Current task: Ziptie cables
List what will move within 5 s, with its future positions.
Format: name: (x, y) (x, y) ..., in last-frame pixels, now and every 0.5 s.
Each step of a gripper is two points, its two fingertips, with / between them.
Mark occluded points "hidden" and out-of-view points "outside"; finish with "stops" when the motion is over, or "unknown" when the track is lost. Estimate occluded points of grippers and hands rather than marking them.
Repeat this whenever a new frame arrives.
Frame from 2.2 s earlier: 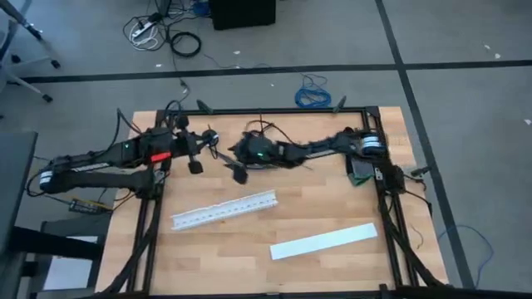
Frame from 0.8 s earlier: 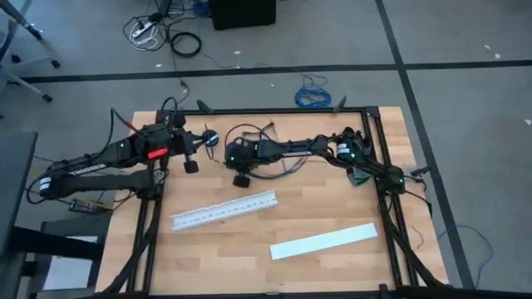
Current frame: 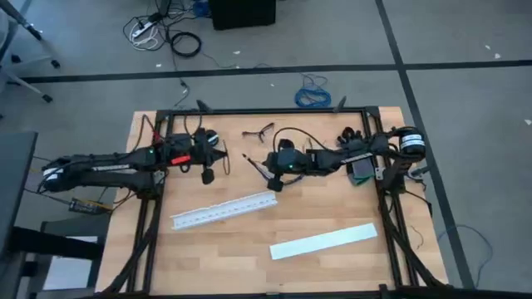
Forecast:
black zip tie: (226, 160) (241, 166) (243, 167) (246, 168) (245, 169) (247, 168) (248, 168) (248, 168) (249, 167) (249, 165) (249, 163)
left gripper: (227, 154)/(227, 155) (243, 159)/(243, 160) (246, 161)/(246, 162) (249, 162)/(249, 164) (249, 162)/(249, 164) (251, 162)/(251, 163) (252, 162)/(252, 163) (253, 161)/(253, 163) (252, 160)/(252, 162) (249, 157)/(249, 161) (245, 154)/(246, 160)
right gripper: (262, 164)/(265, 162) (258, 170)/(261, 169) (257, 174)/(259, 168) (255, 178)/(257, 168) (251, 166)/(253, 153) (251, 160)/(251, 148) (251, 159)/(251, 148) (251, 158)/(252, 151) (252, 157)/(252, 154) stops

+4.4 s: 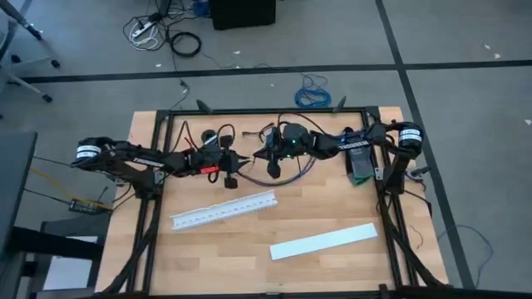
left gripper: (250, 158)/(250, 161) (246, 154)/(246, 160) (241, 151)/(243, 159) (241, 150)/(243, 157) (243, 150)/(244, 156) (243, 151)/(244, 156) (243, 152)/(245, 156) (246, 153)/(246, 157) stops

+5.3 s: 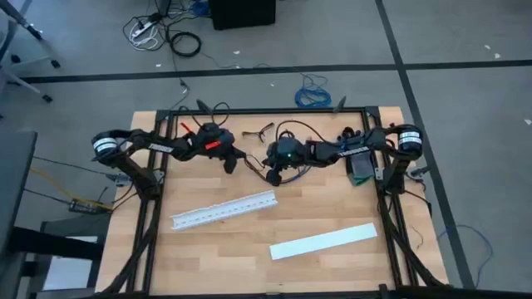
bundle of colored cables: (278, 180) (277, 179) (269, 176) (267, 177) (267, 176) (267, 175) stops
black zip tie: (297, 159) (294, 157) (285, 154) (283, 154) (283, 154) (283, 154) (283, 153) (286, 150) (288, 147) (287, 146) (285, 143)
left gripper: (247, 154)/(247, 157) (244, 151)/(244, 154) (236, 157)/(236, 161) (235, 159)/(235, 165) (242, 157)/(242, 166) (249, 156)/(249, 167) (253, 155)/(254, 167) (254, 157)/(254, 165) (254, 159)/(254, 164) (255, 158)/(255, 165) (256, 162)/(255, 172)
right gripper: (262, 164)/(262, 161) (265, 163)/(265, 160) (254, 163)/(254, 161) (254, 166)/(254, 163) (253, 165)/(253, 162) (252, 163)/(252, 161) (252, 162)/(252, 159) (251, 159)/(251, 157) (251, 157)/(251, 154) (252, 157)/(252, 155) (255, 163)/(255, 161)

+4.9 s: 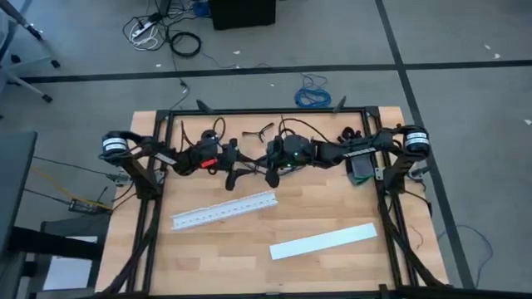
black zip tie: (256, 165) (258, 167) (257, 167) (256, 167) (256, 167) (257, 166) (258, 157) (258, 153) (258, 151) stops
right gripper: (254, 163)/(254, 160) (256, 165)/(256, 163) (255, 164)/(255, 162) (254, 163)/(254, 161) (254, 162)/(254, 160) (254, 158)/(254, 155) (257, 149)/(257, 147) (259, 142)/(259, 140) (261, 136)/(261, 133) (263, 130)/(263, 127) (263, 130)/(263, 128)

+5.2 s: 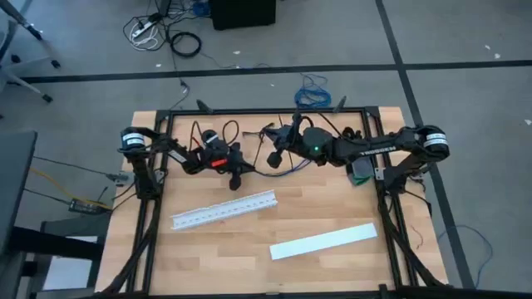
bundle of colored cables: (274, 174) (274, 173) (274, 173) (274, 171) (274, 167) (270, 168) (258, 179) (249, 192) (241, 201) (237, 205) (239, 205)
black zip tie: (258, 149) (259, 147) (259, 145) (259, 142) (257, 139) (253, 139) (244, 155) (234, 170) (225, 173) (223, 180) (225, 184)
black zip tie: (287, 145) (286, 143) (285, 141) (284, 141) (282, 142) (279, 147) (271, 160) (261, 174) (251, 184) (249, 187) (249, 189)
left gripper: (255, 168)/(254, 170) (255, 167)/(254, 170) (255, 167)/(254, 170) (255, 165)/(254, 168) (256, 161)/(255, 164) (250, 162)/(249, 164) (235, 174)/(234, 177) (224, 188)/(224, 190) (217, 196)/(217, 199) (213, 203)/(213, 205) (213, 204)/(213, 207)
right gripper: (263, 130)/(263, 128) (270, 143)/(271, 141) (277, 157)/(279, 154) (281, 164)/(283, 162) (280, 164)/(282, 161) (277, 162)/(277, 159) (267, 171)/(267, 168) (258, 185)/(258, 183) (250, 195)/(250, 193) (248, 198)/(248, 196) (250, 200)/(250, 198)

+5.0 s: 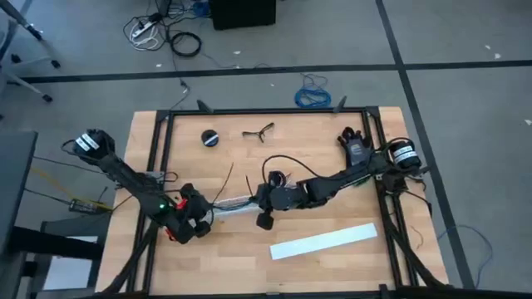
bundle of colored cables: (239, 205) (249, 194) (251, 179) (247, 180) (245, 181) stops
black zip tie: (225, 184) (238, 182) (242, 169) (234, 169) (229, 164) (213, 161) (203, 160) (202, 170) (202, 177) stops
black zip tie: (249, 189) (258, 177) (261, 164) (261, 167) (261, 169) stops
white slotted cable duct: (225, 208) (239, 194) (243, 179) (239, 179) stops
left gripper: (213, 204)/(213, 207) (229, 191)/(229, 194) (234, 177)/(234, 179) (225, 177)/(225, 180) (221, 179)/(221, 182) (220, 182)/(220, 184) (215, 181)/(215, 184) (211, 180)/(212, 185) (209, 178)/(211, 186) (211, 176)/(213, 187) (213, 175)/(216, 188)
right gripper: (250, 200)/(250, 198) (262, 189)/(262, 186) (265, 179)/(265, 176) (262, 179)/(262, 177) (260, 180)/(260, 178) stops

